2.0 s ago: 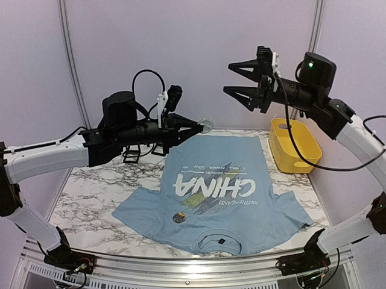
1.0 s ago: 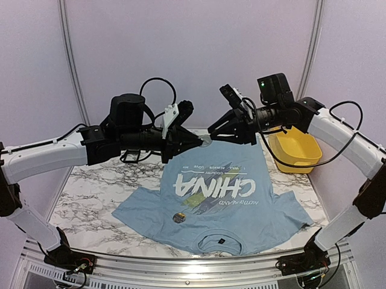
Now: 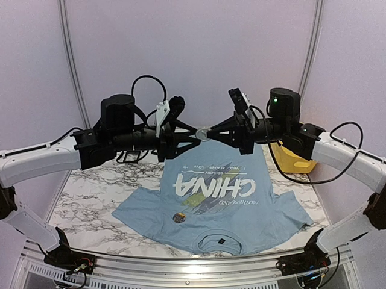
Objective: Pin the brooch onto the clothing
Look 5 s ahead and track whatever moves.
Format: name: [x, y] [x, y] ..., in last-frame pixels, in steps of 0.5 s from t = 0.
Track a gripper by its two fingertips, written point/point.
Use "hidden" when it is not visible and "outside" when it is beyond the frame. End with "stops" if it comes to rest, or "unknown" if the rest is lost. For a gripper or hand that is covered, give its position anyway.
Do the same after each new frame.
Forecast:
round orange brooch with silver back: [203, 134] [204, 122] [204, 123] [203, 120] [203, 120] [203, 122] [202, 121] [201, 124] [201, 129] [206, 137] [205, 136]
robot's left gripper: [197, 133]/[200, 142] [198, 126]/[201, 135] [199, 128]/[200, 128] [199, 126]/[199, 126] [198, 125]/[198, 125] [198, 127]/[198, 127] [198, 127]/[198, 127] [196, 133]/[196, 133] [196, 135]/[196, 135] [200, 141]/[200, 141] [200, 142]/[200, 142]
robot's right gripper: [207, 135]/[207, 135] [208, 123]/[208, 123] [208, 124]/[208, 124] [208, 128]/[207, 122] [203, 130]/[203, 127] [203, 126]/[203, 123] [202, 123]/[202, 123] [199, 129]/[199, 128] [197, 133]/[197, 130] [204, 149]/[201, 129] [208, 142]/[207, 126]

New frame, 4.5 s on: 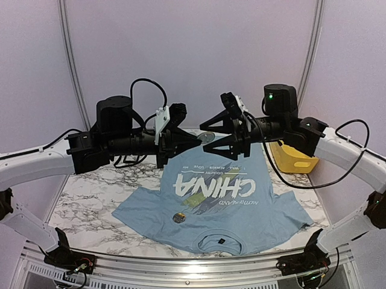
round orange brooch with silver back: [206, 138] [205, 136] [204, 134] [202, 133] [204, 133] [207, 131] [206, 132] [203, 127] [203, 123] [204, 118] [204, 118]
robot's left gripper: [200, 141]/[200, 141] [200, 142]/[200, 142] [200, 141]/[200, 141] [198, 139]/[198, 139] [199, 142]/[199, 142] [201, 135]/[201, 135] [201, 138]/[201, 138] [200, 127]/[203, 137] [201, 121]/[204, 131] [195, 115]/[198, 124] [201, 117]/[204, 123]
robot's right gripper: [204, 149]/[201, 129] [208, 142]/[207, 126] [205, 138]/[205, 132] [201, 136]/[201, 134] [200, 141]/[201, 131] [215, 150]/[213, 132] [211, 136]/[211, 133] [208, 130]/[208, 130] [206, 126]/[206, 126] [208, 123]/[208, 123] [208, 123]/[208, 123]

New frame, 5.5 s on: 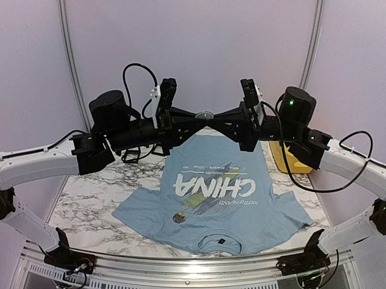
round orange brooch with silver back: [204, 118] [204, 116] [204, 114] [202, 116] [201, 117] [210, 131] [207, 175] [215, 185] [215, 190] [216, 199] [207, 210]
robot's left gripper: [206, 120]/[207, 122] [205, 118]/[205, 119] [203, 115]/[204, 116] [198, 113]/[202, 119] [193, 114]/[205, 137] [170, 132]/[182, 142] [158, 195]/[167, 204] [188, 204]/[193, 214] [196, 208]/[199, 220] [198, 217]/[198, 218] [198, 218]/[198, 218]
robot's right gripper: [208, 122]/[208, 122] [207, 121]/[207, 121] [206, 120]/[206, 120] [205, 122]/[205, 122] [206, 122]/[206, 122] [215, 135]/[215, 135] [210, 179]/[210, 179] [218, 187]/[218, 187] [217, 190]/[217, 190] [222, 199]/[222, 199] [216, 209]/[216, 209]

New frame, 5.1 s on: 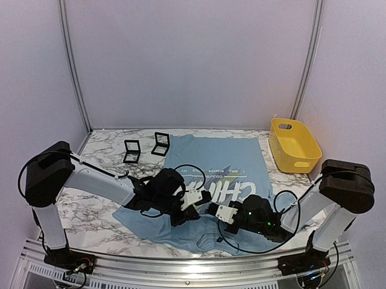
round orange brooch with silver back: [206, 212] [202, 214] [202, 214] [202, 213] [201, 213] [200, 211] [198, 210] [196, 209] [198, 207] [198, 205] [197, 215]
robot's left gripper: [198, 218]/[198, 218] [197, 216]/[197, 216] [195, 215]/[196, 221] [194, 210]/[196, 219] [196, 214]/[196, 214] [195, 215]/[195, 215] [194, 215]/[194, 215] [193, 213]/[193, 213] [194, 211]/[194, 211] [193, 209]/[193, 209] [189, 205]/[189, 230]
robot's right gripper: [214, 211]/[214, 211] [210, 215]/[210, 215] [205, 217]/[205, 217] [205, 215]/[205, 215] [204, 216]/[204, 214] [201, 219]/[201, 214] [199, 215]/[199, 214] [196, 212]/[196, 212] [199, 209]/[199, 209] [202, 211]/[203, 203] [213, 195]/[218, 184]

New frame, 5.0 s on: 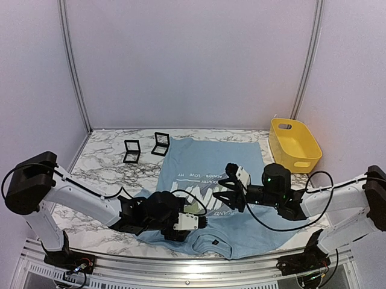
round orange brooch with silver back: [197, 216] [197, 216] [200, 213] [204, 202] [202, 195] [199, 197] [198, 198] [197, 205] [201, 219] stops
light blue printed T-shirt: [213, 201] [213, 201] [214, 199] [215, 193] [212, 187] [209, 184] [209, 185] [209, 188] [209, 195] stops
round dark blue and yellow brooch: hidden [177, 224] [179, 221] [181, 211] [180, 201] [177, 199] [177, 199] [176, 204] [176, 219] stops
robot's left gripper: [189, 204]/[189, 231] [169, 166]/[183, 186] [167, 164]/[182, 173] [174, 161]/[174, 161] [168, 147]/[168, 147] [165, 150]/[166, 150] [155, 147]/[167, 153] [143, 201]/[152, 207] [139, 200]/[152, 208] [161, 132]/[171, 137] [170, 133]/[178, 141]
robot's right gripper: [214, 194]/[219, 183] [227, 167]/[236, 162] [243, 168]/[252, 166] [251, 155]/[251, 155] [250, 141]/[250, 141] [245, 144]/[254, 141] [233, 185]/[233, 185] [234, 228]/[234, 228] [243, 196]/[243, 196] [247, 138]/[247, 138] [247, 145]/[247, 145]

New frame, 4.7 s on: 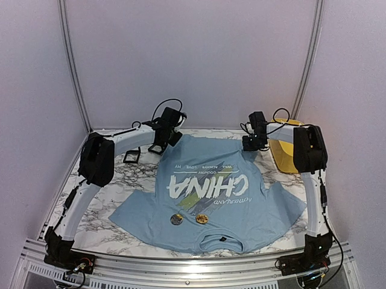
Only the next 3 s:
open black display box: [159, 143] [156, 142] [153, 141] stops
robot's left gripper: [166, 131]/[175, 137] [168, 137]/[175, 145] [158, 128]/[168, 137] [158, 117]/[172, 127] [160, 205]/[167, 216] [154, 222]/[160, 233] [152, 208]/[163, 223]
robot's right gripper: [248, 148]/[248, 148] [244, 140]/[244, 140] [241, 132]/[241, 132] [254, 93]/[267, 93] [234, 188]/[239, 187] [244, 209]/[249, 209] [245, 188]/[264, 189]

